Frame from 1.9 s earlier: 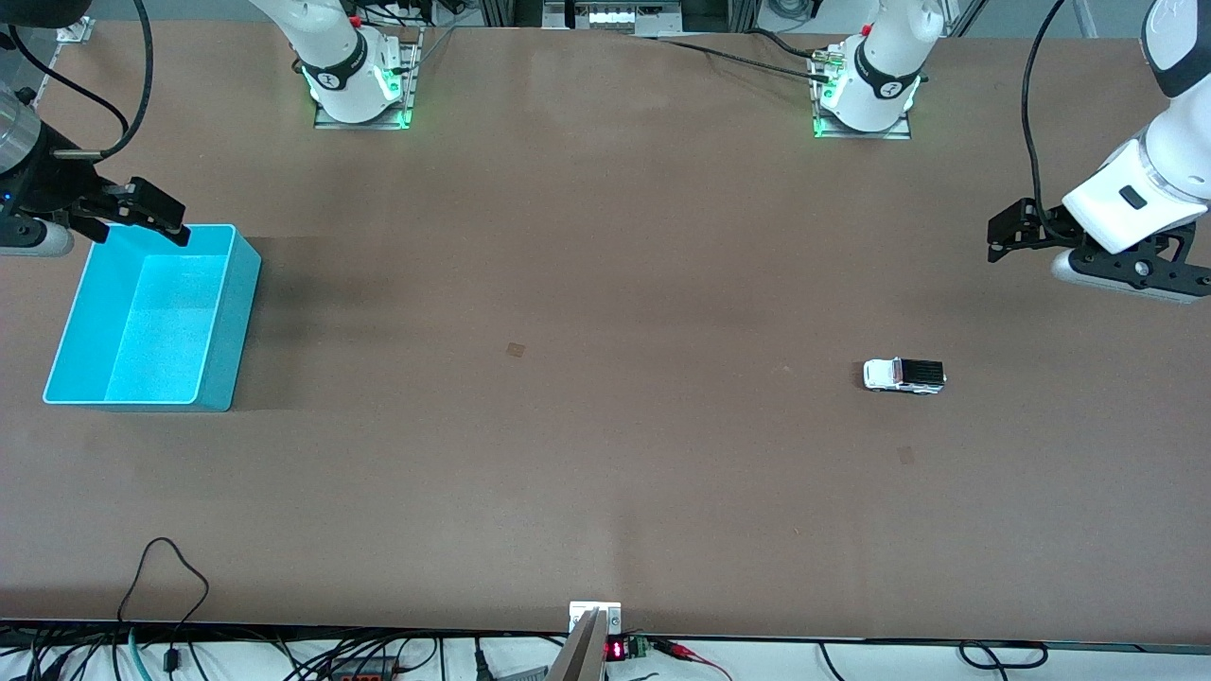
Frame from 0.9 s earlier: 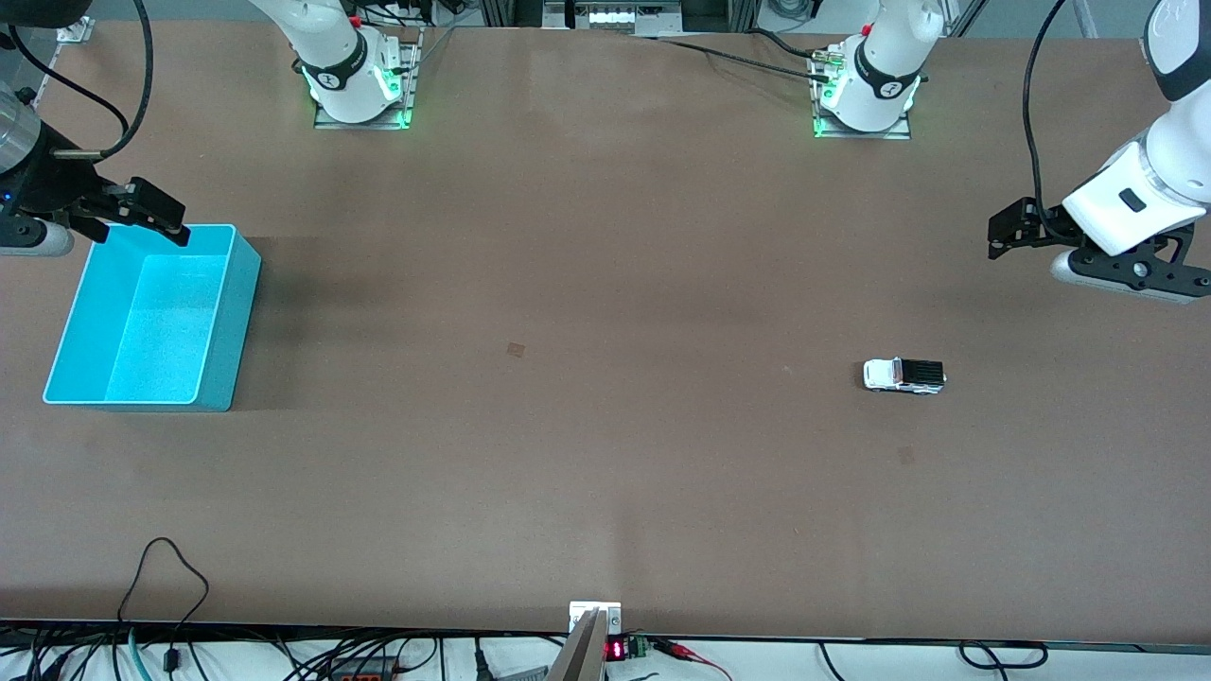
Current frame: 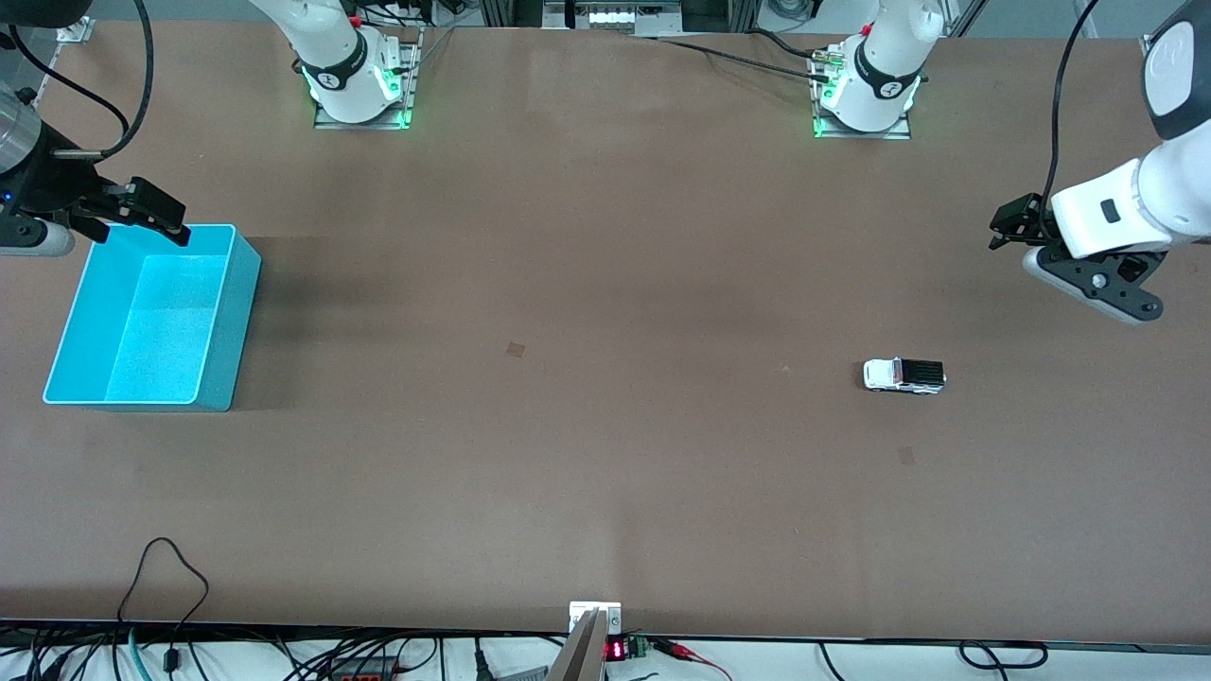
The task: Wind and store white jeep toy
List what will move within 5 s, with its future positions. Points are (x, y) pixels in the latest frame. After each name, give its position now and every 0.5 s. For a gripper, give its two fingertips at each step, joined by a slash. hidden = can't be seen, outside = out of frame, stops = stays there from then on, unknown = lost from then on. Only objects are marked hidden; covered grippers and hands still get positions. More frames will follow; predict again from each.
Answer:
white toy jeep: (904, 375) (904, 375) (904, 375) (904, 375) (904, 375) (904, 375) (903, 375) (922, 376) (993, 371) (1015, 369) (1033, 367)
robot's left gripper: (997, 244)/(1060, 278) (982, 284)/(1021, 335) (950, 322)/(964, 375) (930, 337)/(937, 387) (926, 346)/(933, 394) (906, 355)/(912, 392) (904, 363)/(908, 388) (920, 362)/(926, 388) (997, 358)/(1005, 383) (1037, 356)/(1045, 381) (1039, 356)/(1045, 381)

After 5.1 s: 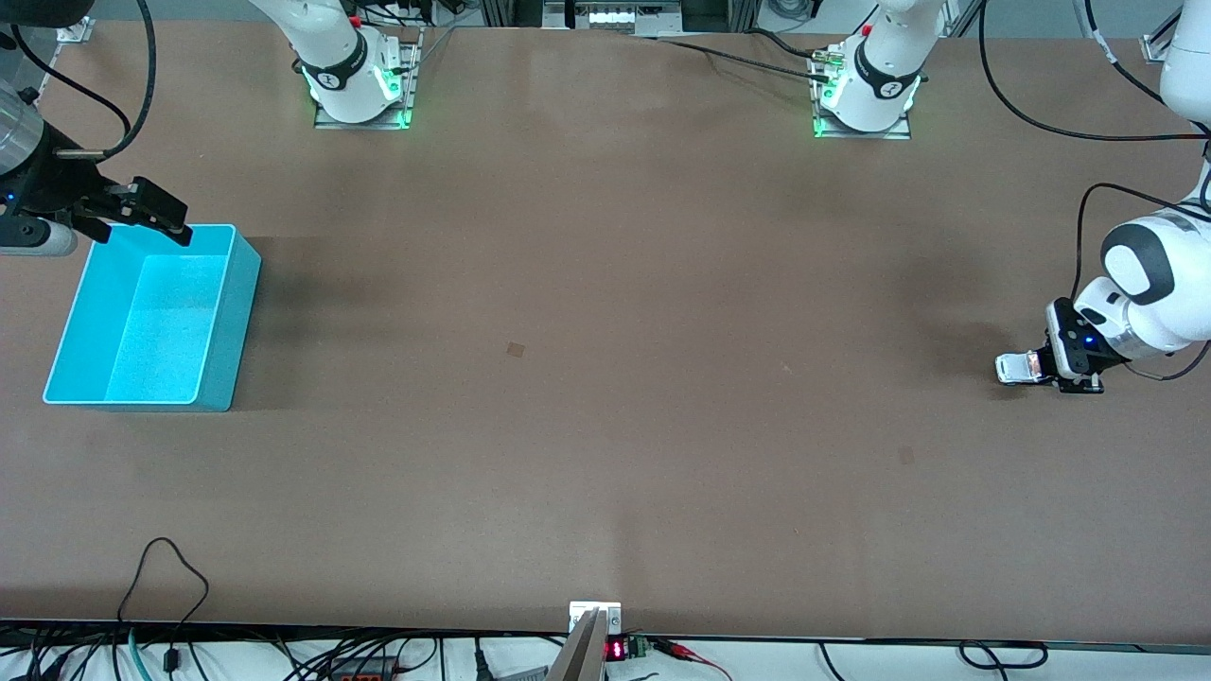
white toy jeep: (1037, 367) (1011, 367) (950, 367) (826, 368) (673, 369) (513, 368) (350, 366) (272, 365) stops
robot's left gripper: (1039, 356)/(1045, 381) (1021, 351)/(1027, 389) (1032, 332)/(1041, 384) (1019, 307)/(1042, 359) (982, 300)/(1029, 341) (952, 299)/(1021, 316) (1000, 283)/(1074, 289) (997, 268)/(1072, 274) stops
robot's right gripper: (110, 236)/(184, 239) (110, 236)/(184, 239) (110, 236)/(184, 239) (110, 236)/(184, 239) (110, 236)/(184, 239) (110, 236)/(184, 239) (110, 236)/(184, 239) (110, 236)/(184, 239) (118, 240)/(191, 242) (150, 277)/(217, 269) (187, 321)/(238, 285)

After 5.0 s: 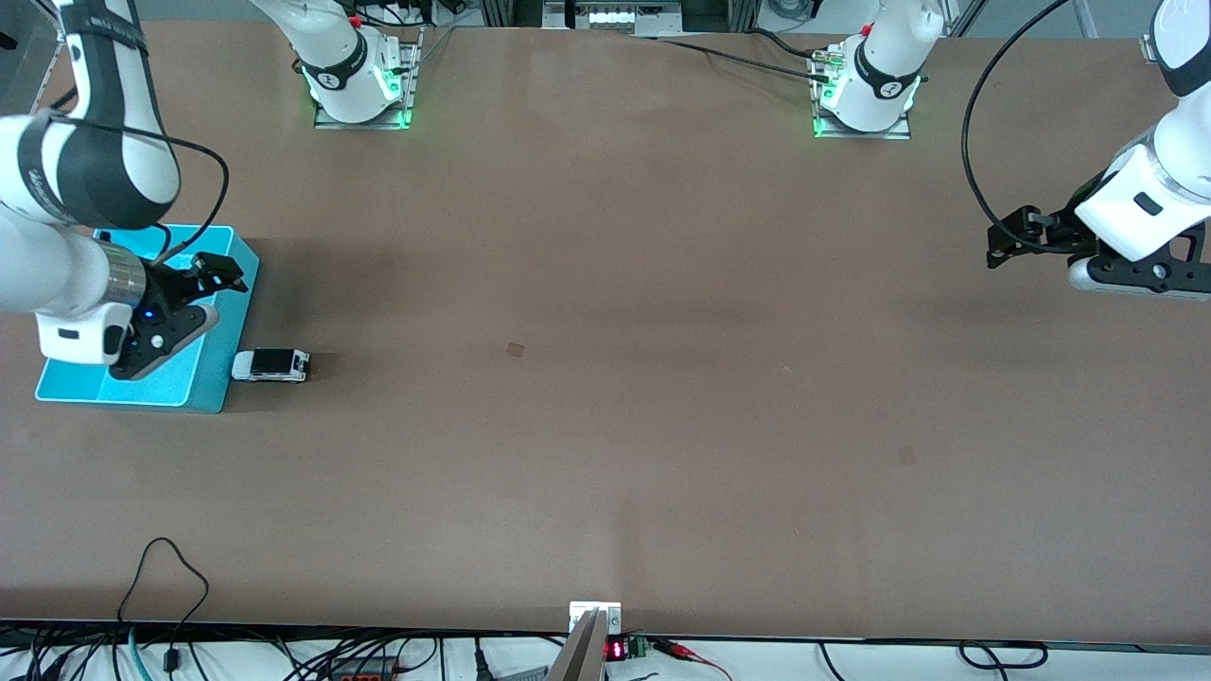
white toy jeep: (272, 365) (272, 365) (272, 365) (272, 365) (270, 369) (264, 387) (224, 386) (166, 357) (152, 323) (165, 300) (172, 293)
robot's right gripper: (189, 325)/(239, 288) (235, 378)/(254, 325) (253, 390)/(266, 341) (261, 387)/(274, 339) (265, 378)/(270, 353) (268, 400)/(274, 375) (214, 401)/(235, 376) (139, 363)/(168, 348) (119, 320)/(148, 317) (147, 300)/(173, 300) (151, 294)/(177, 294)

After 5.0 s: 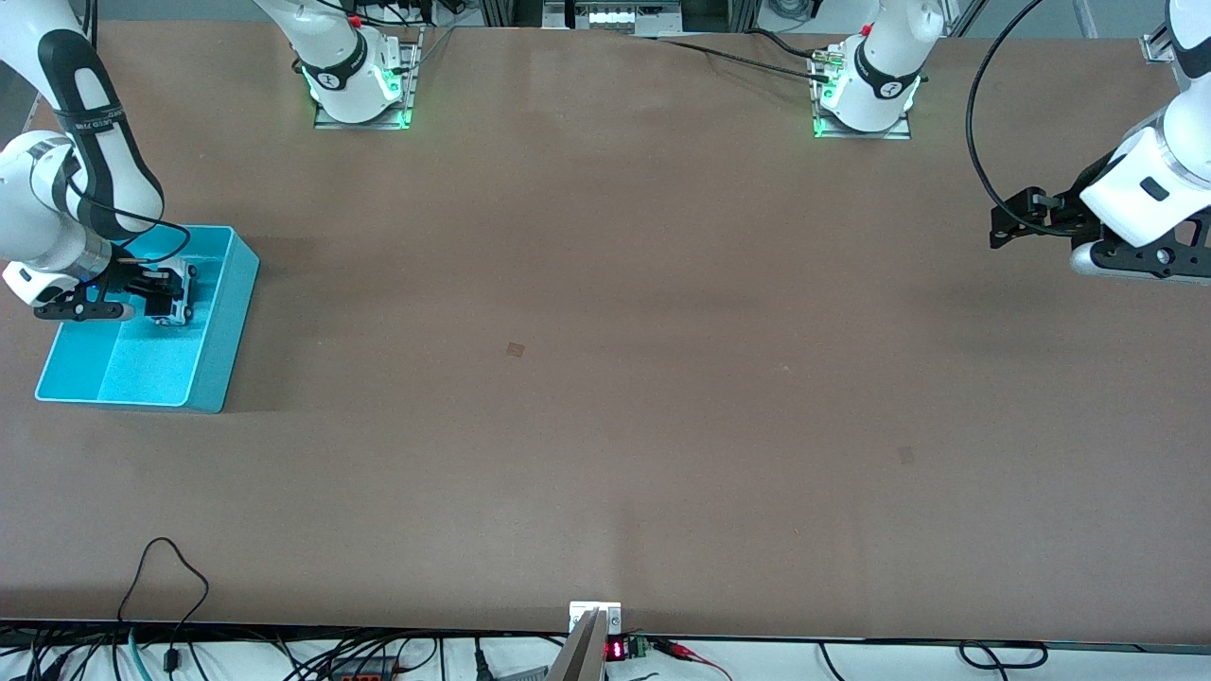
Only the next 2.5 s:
robot's right gripper: (151, 294)/(177, 294) (137, 296)/(183, 296) (98, 313)/(156, 306) (84, 319)/(150, 303) (104, 305)/(175, 295) (128, 259)/(199, 254)

